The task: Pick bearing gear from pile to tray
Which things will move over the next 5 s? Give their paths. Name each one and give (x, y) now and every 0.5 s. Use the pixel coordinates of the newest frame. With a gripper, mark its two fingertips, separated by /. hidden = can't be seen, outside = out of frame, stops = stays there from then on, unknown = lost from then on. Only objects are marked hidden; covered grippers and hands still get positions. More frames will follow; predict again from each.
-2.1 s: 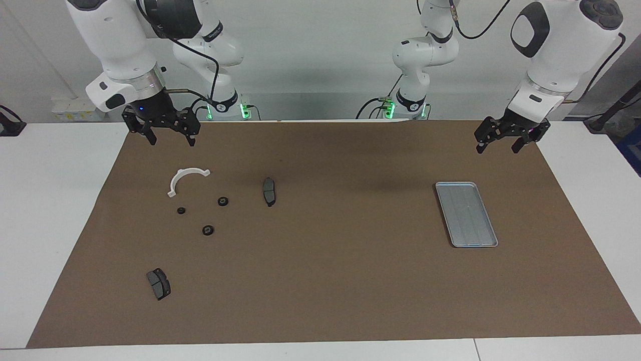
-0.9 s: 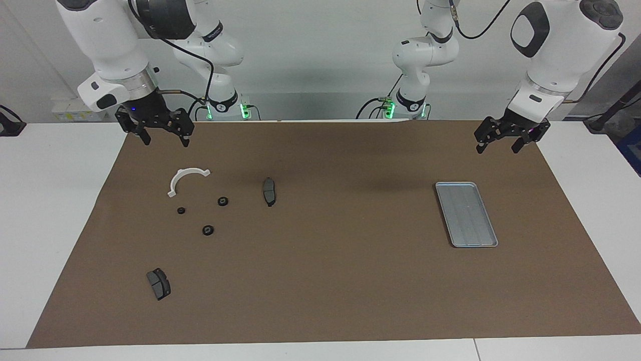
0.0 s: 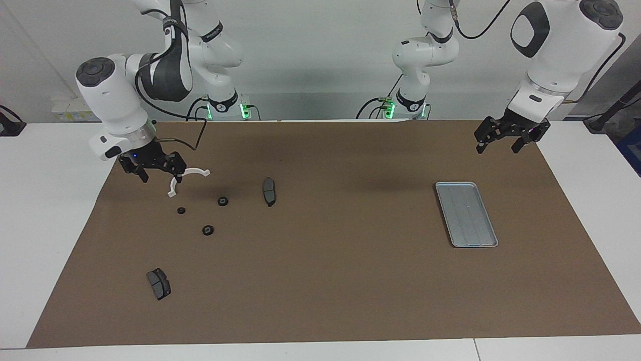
small black bearing gear: (181, 211) (181, 211) (181, 211) (181, 211) (181, 211) (183, 214) (242, 211) (295, 207) (325, 210) stops
robot's left gripper: (482, 150)/(515, 150) (481, 150)/(514, 150) (478, 149)/(511, 149) (481, 149)/(514, 148) (482, 149)/(515, 148) (472, 151)/(506, 152) (447, 153)/(480, 153) (427, 167)/(458, 167) (412, 181)/(442, 180) (397, 195)/(426, 193) (351, 199)/(379, 197)
robot's right gripper: (148, 180)/(179, 181) (155, 198)/(183, 198) (165, 210)/(187, 210) (174, 208)/(189, 208) (178, 210)/(184, 210) (180, 211)/(186, 211) (242, 207)/(249, 208) (295, 204)/(301, 205) (321, 207)/(329, 208) (286, 210)/(313, 214) (228, 203)/(256, 207)

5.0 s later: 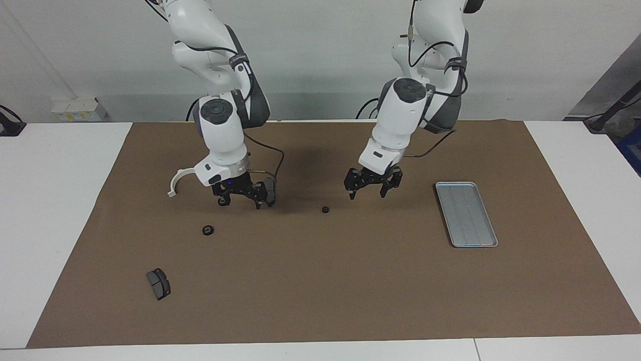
small black bearing gear: (325, 210) (325, 210) (325, 210) (325, 210) (325, 210) (326, 210) (333, 214) (368, 219) (420, 215) (457, 214) (469, 213)
black bearing gear: (222, 202) (222, 202) (222, 202) (222, 202) (223, 202) (224, 204) (230, 199) (251, 195) (294, 192) (329, 188) (339, 191)
robot's left gripper: (353, 198)/(380, 197) (329, 215)/(356, 214) (320, 214)/(344, 214) (316, 211)/(337, 211) (318, 212)/(333, 213) (319, 212)/(329, 212) (327, 215)/(334, 215) (364, 221)/(371, 220) (419, 216)/(426, 215) (463, 215)/(470, 216) (467, 211)/(476, 212)
robot's right gripper: (229, 203)/(257, 207) (194, 196)/(222, 198) (201, 201)/(228, 202) (215, 204)/(238, 204) (220, 206)/(230, 206) (220, 208)/(229, 208) (224, 204)/(234, 204) (246, 198)/(256, 199) (291, 197)/(301, 198) (329, 191)/(339, 192) (331, 193)/(347, 196)

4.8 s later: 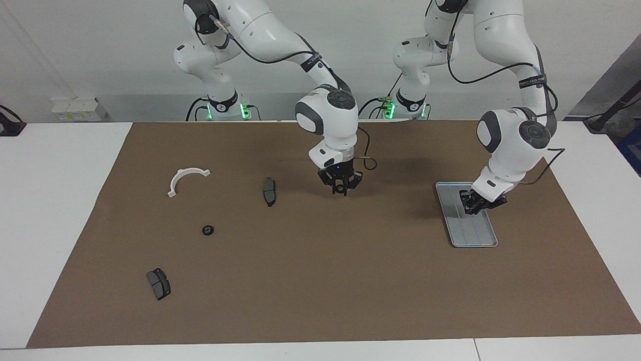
black bearing gear: (340, 190) (338, 195) (338, 195) (338, 195) (338, 195) (338, 195) (348, 200) (388, 207) (440, 209) (463, 200) (467, 198)
black bearing gear: (207, 230) (207, 230) (207, 230) (207, 230) (207, 230) (207, 230) (211, 231) (247, 224) (301, 203) (321, 200) (324, 202)
robot's left gripper: (468, 212)/(475, 213) (460, 209)/(483, 211) (413, 211)/(437, 211) (349, 202)/(371, 200) (330, 197)/(345, 196) (331, 196)/(341, 196) (334, 199)/(343, 198) (385, 209)/(395, 207) (439, 211)/(449, 210) (461, 201)/(471, 202) (463, 193)/(483, 197)
robot's right gripper: (335, 193)/(345, 195) (316, 196)/(343, 200) (263, 210)/(292, 215) (210, 225)/(240, 228) (197, 228)/(225, 230) (193, 228)/(217, 231) (202, 232)/(212, 233) (237, 226)/(247, 228) (299, 204)/(309, 205) (320, 200)/(330, 200) (300, 204)/(327, 206)

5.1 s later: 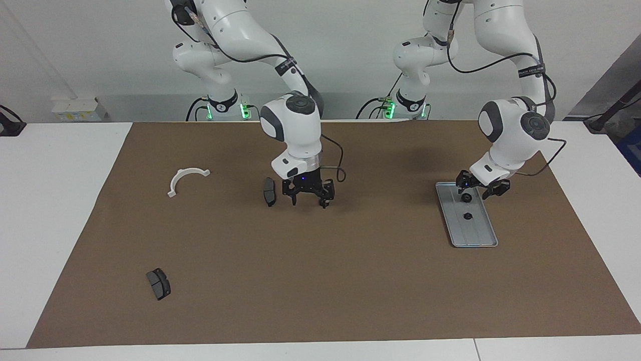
black bearing gear: (324, 202) (324, 202) (324, 202) (324, 202) (324, 202) (324, 202) (324, 202) (332, 204) (395, 218) (457, 221) (463, 216)
robot's left gripper: (461, 193)/(484, 198) (409, 198)/(436, 198) (343, 190)/(368, 190) (323, 197)/(345, 199) (320, 204)/(340, 206) (314, 202)/(332, 204) (314, 200)/(329, 203) (323, 203)/(333, 204) (392, 219)/(402, 217) (452, 221)/(462, 220) (459, 214)/(472, 213)
robot's right gripper: (295, 204)/(322, 207) (226, 202)/(256, 208) (174, 156)/(207, 161) (145, 135)/(180, 140) (152, 142)/(187, 146) stops

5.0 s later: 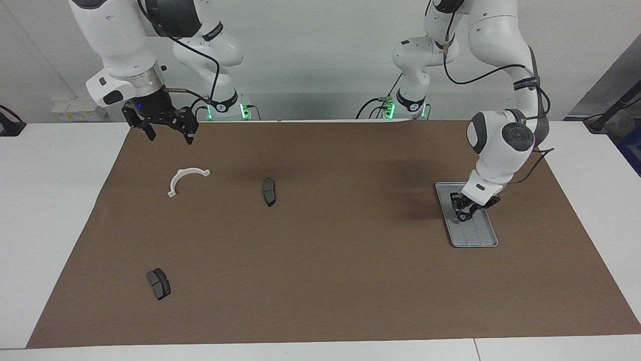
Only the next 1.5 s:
robot's left gripper: (459, 214)/(472, 213) (453, 211)/(481, 210) (462, 188)/(492, 187) (478, 150)/(511, 149)

